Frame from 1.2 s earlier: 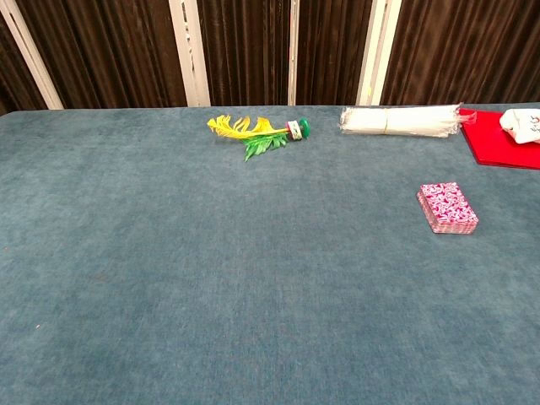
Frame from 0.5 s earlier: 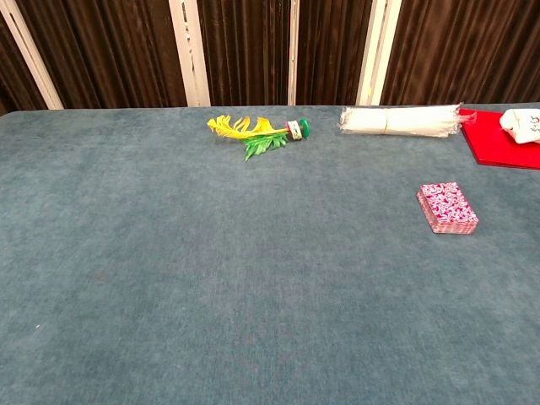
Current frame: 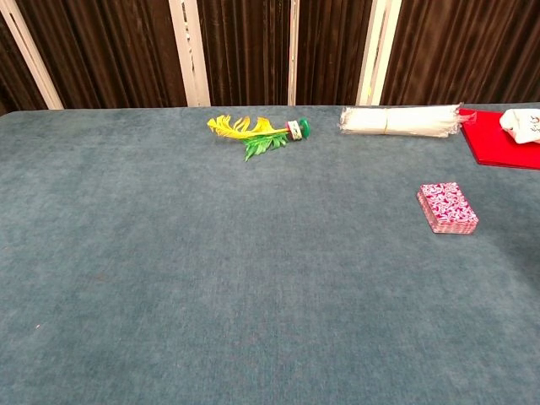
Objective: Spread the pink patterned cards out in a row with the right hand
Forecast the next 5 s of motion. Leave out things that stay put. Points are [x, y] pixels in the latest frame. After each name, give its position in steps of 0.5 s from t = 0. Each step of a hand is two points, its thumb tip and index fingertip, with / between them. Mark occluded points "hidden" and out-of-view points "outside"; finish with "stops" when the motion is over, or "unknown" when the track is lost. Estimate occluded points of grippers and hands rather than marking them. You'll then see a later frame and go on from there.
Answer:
thick stack of pink patterned cards: [448, 206] [448, 206] [448, 206] [448, 206] [448, 208] [445, 207] [423, 194] [392, 205] [387, 216] [388, 219] [394, 215]
thin stack of pink patterned cards: [445, 211] [445, 211] [445, 211] [445, 211] [446, 212] [443, 209] [421, 197] [391, 209] [386, 220] stops
right robot hand: outside [483, 212]/[445, 132] [454, 223]/[421, 154] [449, 231]/[420, 170] [449, 233]/[426, 180] [446, 230]/[427, 184] [426, 219]/[406, 171] [396, 231]/[375, 183] [392, 241]/[366, 185] [395, 244]/[370, 191] [402, 240]/[380, 193]

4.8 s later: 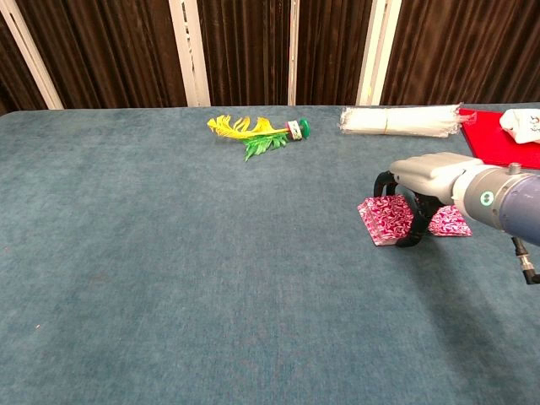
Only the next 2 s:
thick stack of pink patterned cards: [390, 219] [399, 210] [466, 184] [494, 204] [498, 211]
right robot hand: [398, 244]/[377, 197] [408, 234]/[385, 187] [474, 208]/[453, 163] [500, 227]/[481, 182] [514, 235]/[486, 175]

